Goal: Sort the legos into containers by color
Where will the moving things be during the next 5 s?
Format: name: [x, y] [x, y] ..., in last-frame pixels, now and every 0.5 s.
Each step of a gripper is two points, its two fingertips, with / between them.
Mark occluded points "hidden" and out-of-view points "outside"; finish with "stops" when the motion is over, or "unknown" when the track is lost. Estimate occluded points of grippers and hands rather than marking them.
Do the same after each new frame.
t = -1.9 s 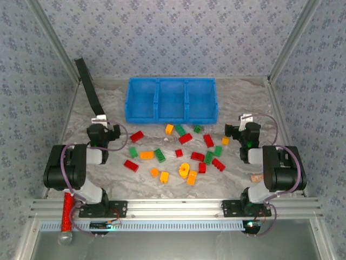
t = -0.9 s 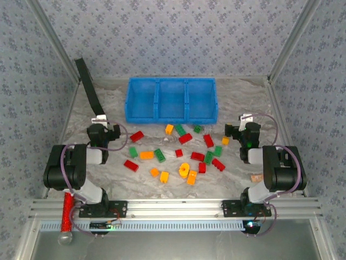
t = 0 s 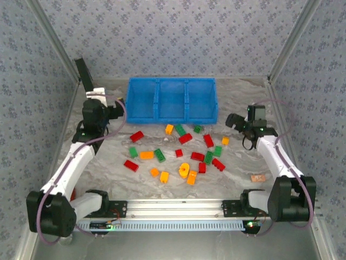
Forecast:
small yellow brick: [225, 141] hidden hidden hidden hidden hidden hidden hidden [198, 116] stops
robot's left gripper: [97, 102]/[118, 100] [106, 115]/[126, 115] [109, 124]/[129, 125] [112, 130]/[131, 131] [118, 136]/[135, 136] [124, 155]/[139, 150] [127, 155]/[140, 150] [130, 155]/[137, 152] [130, 145]/[135, 143] [135, 111]/[141, 110] [141, 107]/[147, 107]
robot's right gripper: [231, 120]/[248, 127] [221, 138]/[233, 143] [222, 142]/[230, 144] [222, 141]/[228, 142] [211, 116]/[217, 116] [201, 103]/[206, 103] [199, 106]/[204, 106] [198, 107]/[205, 107] [202, 111]/[212, 110] [212, 148]/[225, 148] [212, 162]/[225, 162]

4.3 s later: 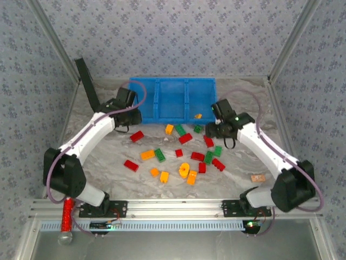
long red brick: [218, 164] [218, 164] [218, 164] [220, 167] [221, 169] hidden hidden hidden [172, 109] stops
robot's left gripper: [132, 120]/[138, 119] [141, 105]/[147, 105] [143, 111]/[148, 111] [141, 111]/[150, 111] [139, 103]/[150, 102] [126, 104]/[139, 104] [117, 147]/[131, 144] [119, 168]/[131, 161] [121, 174]/[131, 165] [121, 172]/[131, 162] [123, 171]/[132, 161]
robot's right gripper: [210, 132]/[222, 132] [213, 159]/[226, 160] [212, 165]/[225, 166] [215, 169]/[226, 169] [216, 169]/[223, 169] [212, 148]/[218, 149] [186, 104]/[192, 103] [172, 103]/[177, 102] [169, 109]/[174, 108] [167, 109]/[175, 107] [169, 109]/[177, 107]

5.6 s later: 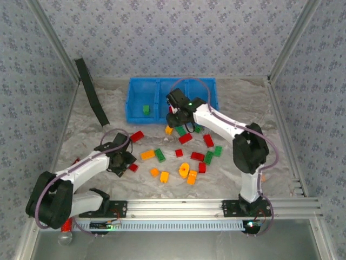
long red brick: [131, 165] [133, 161] [155, 121] [169, 101] [173, 107] stops
long green brick: [208, 158] [208, 158] [208, 158] [208, 158] [208, 158] [208, 158] [208, 158] [208, 157] [199, 143] [185, 119] [175, 102]
long orange brick: [147, 155] [148, 154] [153, 150] stops
robot's left gripper: [124, 171]/[132, 162] [127, 167]/[132, 164] [152, 115]/[157, 113] [167, 97]/[172, 96] [170, 104]/[175, 103] [169, 106]/[176, 105] [166, 105]/[176, 104] [155, 101]/[167, 100] [146, 109]/[158, 108] [128, 130]/[141, 129] [118, 155]/[131, 151]
robot's right gripper: [172, 122]/[180, 119] [190, 128]/[200, 125] [213, 149]/[224, 150] [217, 154]/[229, 157] [213, 156]/[225, 161] [209, 155]/[221, 160] [206, 155]/[217, 160] [203, 153]/[211, 157] [205, 154]/[210, 156] [197, 123]/[203, 123] [163, 97]/[168, 96]

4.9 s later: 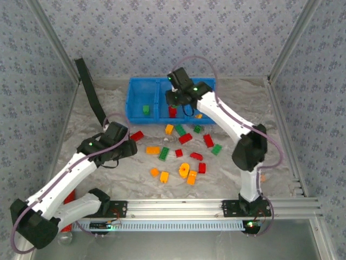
long green brick: [175, 102] hidden hidden [141, 115] stops
long red brick: [137, 136] [137, 136] [137, 136] [137, 136] hidden hidden hidden hidden [136, 141] [143, 134] [156, 123]
robot's left gripper: [119, 151]/[133, 148] [117, 165]/[130, 159] [117, 169]/[130, 163] [118, 168]/[131, 162] [122, 140]/[137, 139] [127, 136]/[141, 140] [127, 135]/[139, 138] [133, 132]/[144, 135] [136, 134]/[139, 135] [148, 113]/[152, 114] [168, 98]/[173, 99]
robot's right gripper: [170, 99]/[175, 98] [146, 101]/[151, 99] [140, 105]/[146, 102] [139, 107]/[145, 103] [148, 118]/[155, 112] [183, 144]/[197, 131] [194, 171]/[208, 152] [194, 167]/[208, 150] [198, 162]/[212, 147] [197, 166]/[210, 149] [195, 178]/[204, 157]

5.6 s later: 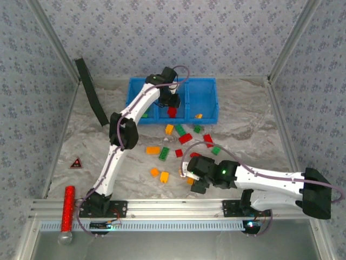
robot's left gripper: [172, 106]/[176, 107] [171, 109]/[178, 109] [171, 102]/[181, 103] [169, 99]/[179, 100] [167, 103]/[177, 104] [163, 101]/[174, 103] [156, 101]/[167, 102] [147, 108]/[158, 109] [140, 125]/[152, 125] [139, 128]/[151, 127] [138, 128]/[150, 128]
robot's right gripper: [194, 184]/[199, 163] [193, 183]/[197, 163] [193, 183]/[197, 164] [191, 183]/[194, 166] [190, 177]/[192, 169] [191, 167]/[194, 159] [196, 142]/[202, 136] [202, 105]/[210, 104] [195, 102]/[204, 100] [198, 109]/[205, 104] [199, 113]/[206, 108]

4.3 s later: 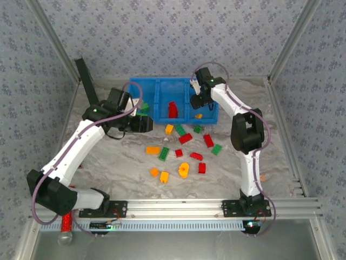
robot's left gripper: [140, 127]/[152, 127] [139, 128]/[151, 128] [137, 129]/[150, 129] [136, 134]/[149, 133] [150, 140]/[161, 143] [181, 145]/[186, 156] [193, 150]/[195, 162] [195, 152]/[196, 163] [197, 153]/[197, 162] [196, 156]/[196, 161] [190, 142]/[192, 146]
robot's right gripper: [196, 105]/[204, 101] [199, 112]/[206, 107] [198, 113]/[206, 107] [198, 114]/[208, 105] [200, 105]/[209, 98] [221, 110]/[236, 106] [229, 139]/[244, 142] [230, 139]/[245, 143] [230, 137]/[245, 140] [233, 136]/[248, 139] [231, 139]/[242, 142]

